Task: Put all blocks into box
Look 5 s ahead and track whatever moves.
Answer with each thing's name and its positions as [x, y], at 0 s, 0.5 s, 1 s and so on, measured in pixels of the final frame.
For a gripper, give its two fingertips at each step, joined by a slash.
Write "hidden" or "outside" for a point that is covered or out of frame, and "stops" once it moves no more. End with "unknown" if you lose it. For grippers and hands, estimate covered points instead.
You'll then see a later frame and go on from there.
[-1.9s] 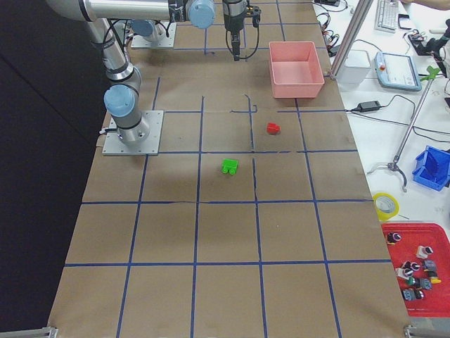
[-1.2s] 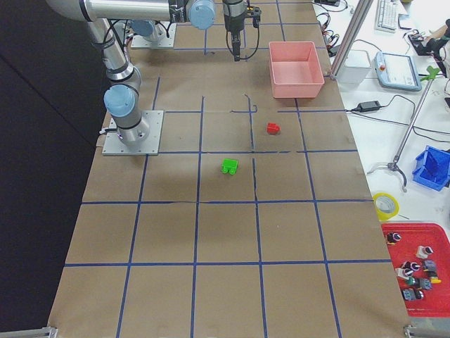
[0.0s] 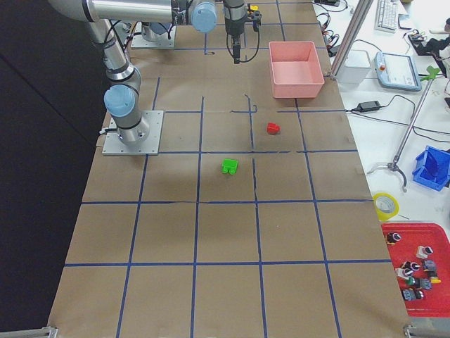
robot's left gripper: outside outside outside outside outside outside/[241, 5] [233, 6]/[242, 12] [231, 6]/[240, 12] [229, 8]/[238, 14] stops
robot's right gripper: [237, 50]/[237, 64] [243, 64]/[246, 78] [240, 93]/[243, 109] [234, 116]/[235, 133] [228, 136]/[226, 153] [227, 144]/[226, 162] [229, 152]/[228, 170] [228, 154]/[226, 171] [228, 157]/[226, 174] stops

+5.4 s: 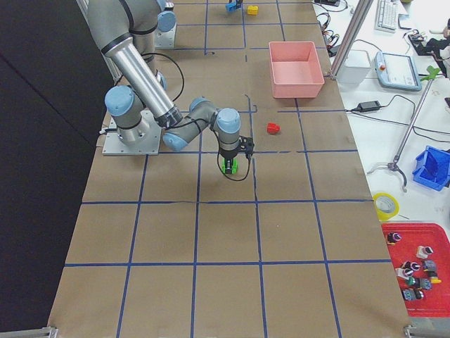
green block: [229, 166] [246, 134] [263, 101] [281, 69] [289, 55] [288, 63] [286, 75] stops
blue block: [233, 6] hidden hidden hidden hidden hidden hidden hidden hidden [300, 66] [300, 66]
robot's left gripper: [232, 6]/[238, 10] outside outside outside outside [277, 1]/[279, 7] [283, 9]/[285, 15] [296, 18]/[298, 24] [300, 40]/[303, 46] [297, 42]/[302, 52] [292, 13]/[297, 22]
robot's right gripper: [229, 162]/[228, 174] [235, 154]/[234, 166] [265, 112]/[270, 122] [280, 66]/[287, 76] [285, 49]/[291, 59] [286, 43]/[295, 57] [295, 52]/[305, 67] [296, 84]/[306, 98] [282, 111]/[288, 125] [273, 122]/[274, 135] [272, 123]/[272, 136]

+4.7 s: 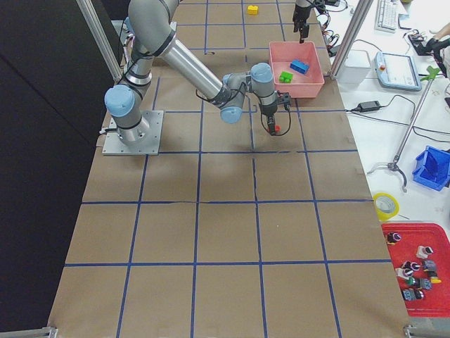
red block: [273, 128] [273, 128] [273, 128] [276, 126] [285, 106] [291, 70] [297, 57] [299, 53] [294, 59] [289, 65] [288, 68]
robot's left gripper: [296, 36]/[302, 46] [288, 2]/[292, 11] outside outside outside/[261, 3] [262, 8]/[258, 14] [260, 7]/[257, 13] [256, 9]/[253, 15] [254, 10]/[252, 15] [257, 8]/[255, 12] outside
robot's right gripper: [272, 122]/[273, 136] [271, 123]/[272, 136] [271, 125]/[271, 136] [274, 125]/[275, 131] [282, 107]/[283, 113] [291, 67]/[293, 72] [297, 52]/[301, 57] [295, 50]/[300, 57] [291, 46]/[299, 59] [274, 44]/[281, 58] [242, 42]/[247, 56]

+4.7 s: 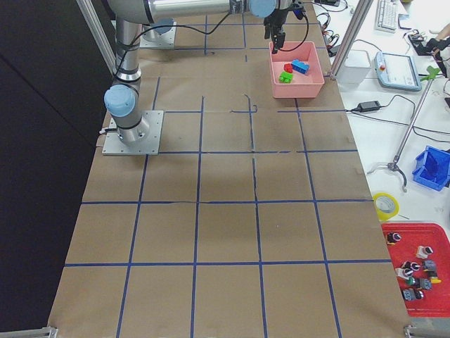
yellow block: hidden hidden hidden [295, 15] [293, 45] [289, 59] [285, 60] [281, 58] stops
robot's left gripper: [259, 4]/[257, 8] outside outside [294, 16]/[297, 22] [292, 45]/[295, 52] [292, 45]/[295, 54] [293, 23]/[296, 32] outside/[282, 6] outside outside/[249, 1] outside/[247, 1]
robot's right gripper: [266, 40]/[273, 54] [228, 47]/[233, 61] [220, 52]/[223, 65] [222, 49]/[225, 62] stops

